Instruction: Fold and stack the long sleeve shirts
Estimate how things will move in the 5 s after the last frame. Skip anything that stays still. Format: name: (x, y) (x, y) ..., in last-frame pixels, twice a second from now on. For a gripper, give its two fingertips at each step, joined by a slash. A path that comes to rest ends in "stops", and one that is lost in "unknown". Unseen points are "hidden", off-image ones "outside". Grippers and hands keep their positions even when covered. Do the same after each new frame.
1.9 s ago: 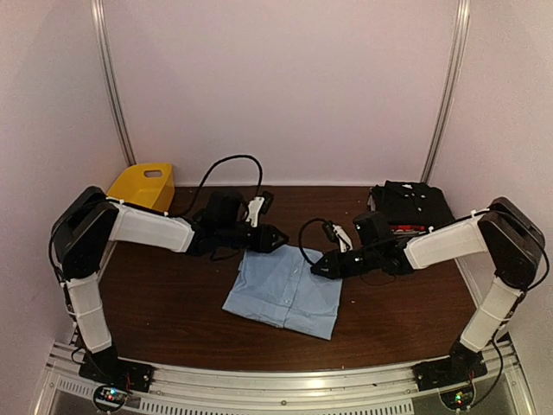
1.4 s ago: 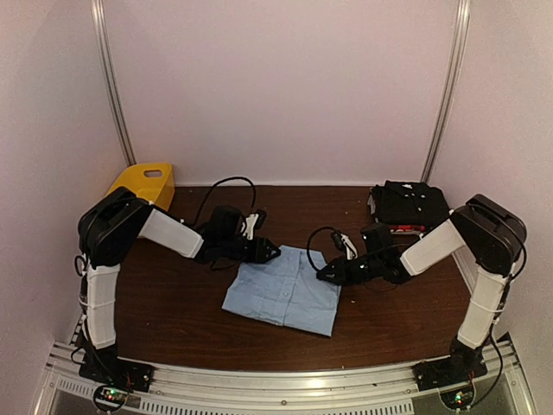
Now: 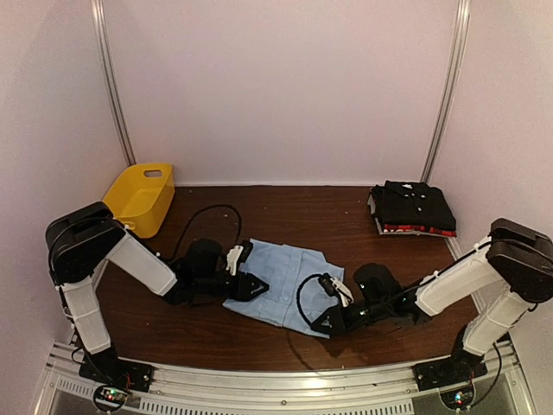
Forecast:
light blue shirt: (286, 288) (286, 288) (286, 288) (285, 290) (282, 294) (281, 295) (281, 295) (293, 285) (355, 229) (384, 232) (324, 283)
robot's left gripper: (258, 284)/(268, 287) (265, 274)/(275, 279) (275, 305)/(285, 312) (273, 309)/(282, 318) (265, 317)/(273, 327) (262, 311)/(271, 322) (252, 316)/(262, 326) (254, 317)/(264, 326) (230, 283)/(250, 295) (201, 267)/(230, 276) (184, 263)/(214, 270)
robot's right gripper: (311, 327)/(315, 326) (324, 257)/(344, 254) (309, 244)/(327, 242) (303, 251)/(319, 248) (304, 254)/(319, 251) (300, 263)/(311, 262) (297, 266)/(304, 266) (292, 281)/(292, 281) (360, 208)/(362, 208) (379, 215)/(381, 215) (294, 285)/(305, 276)

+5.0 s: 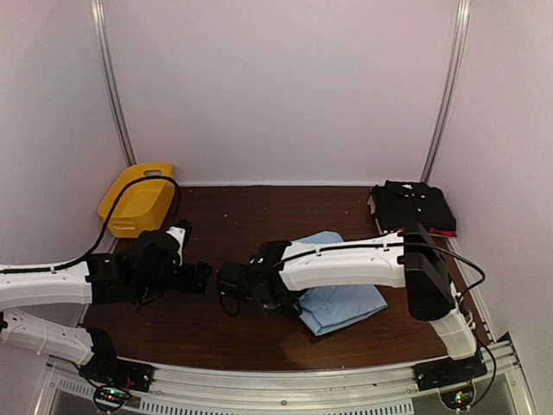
light blue shirt: (323, 284) (321, 284) (321, 284) (317, 285) (276, 290) (264, 289) (265, 289) (270, 288) (264, 291) stops
robot's left gripper: (181, 262)/(211, 269) (181, 261)/(214, 268) (215, 272)/(244, 277) (238, 282)/(263, 284) (198, 263)/(224, 259) (188, 298)/(214, 292) (205, 303)/(223, 298) (216, 285)/(229, 282) (199, 260)/(218, 257) (190, 240)/(211, 236) (190, 250)/(212, 247)
robot's right gripper: (284, 295)/(297, 283) (281, 293)/(311, 275) (352, 276)/(380, 274) (345, 298)/(368, 298) (256, 346)/(280, 335) (284, 275)/(312, 268) (305, 272)/(326, 268) (299, 299)/(316, 295) (329, 262)/(354, 262) (400, 185)/(423, 194) (411, 203)/(430, 211)

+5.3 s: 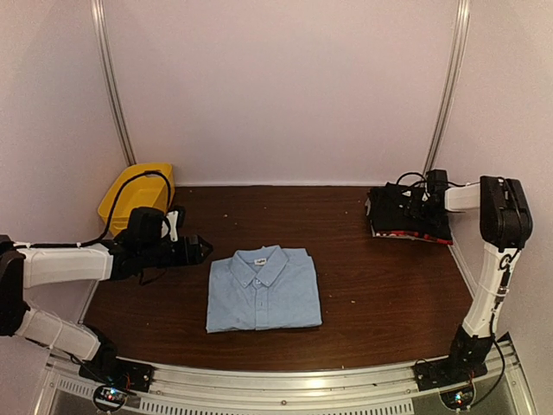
light blue shirt: (264, 291) (264, 291) (264, 291) (264, 291) (264, 291) (262, 292) (262, 293) (304, 255) (370, 230) (388, 229) (389, 235)
stack of dark folded shirts: (408, 213) (391, 234) (380, 247) stops
robot's left gripper: (191, 251)/(212, 248) (189, 256)/(210, 254) (185, 274)/(210, 271) (200, 285)/(221, 282) (203, 290)/(221, 286) (215, 296)/(222, 294) (220, 297)/(224, 295) (212, 290)/(219, 289) stops
robot's right gripper: (406, 212)/(426, 220) (386, 237)/(408, 241) (371, 240)/(396, 243) (318, 266)/(342, 265) (300, 290)/(320, 290) (292, 290)/(303, 292) (294, 293)/(294, 293) (323, 230)/(324, 230) (397, 229)/(397, 229) (419, 223)/(421, 224) (421, 225)/(440, 228)

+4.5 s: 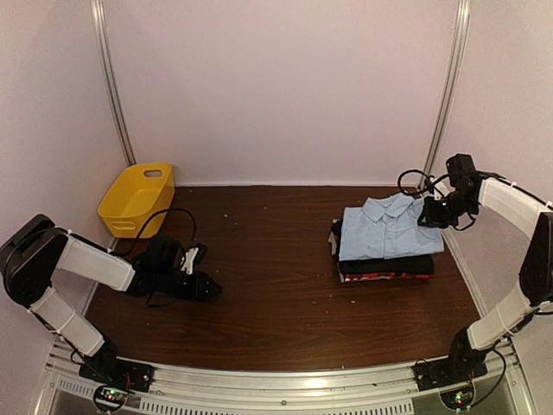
robot's left gripper: (214, 291)/(221, 290) (215, 291)/(222, 291) (218, 289)/(224, 288) (214, 284)/(223, 283) (178, 239)/(204, 238) (151, 214)/(182, 211) (124, 207)/(155, 202) (127, 209)/(159, 204) stops
robot's right gripper: (419, 222)/(424, 223) (422, 224)/(441, 227) (423, 231)/(441, 235) (421, 208)/(441, 213) (407, 202)/(433, 208) (416, 197)/(444, 204) (428, 193)/(455, 199) (430, 192)/(458, 199) stops

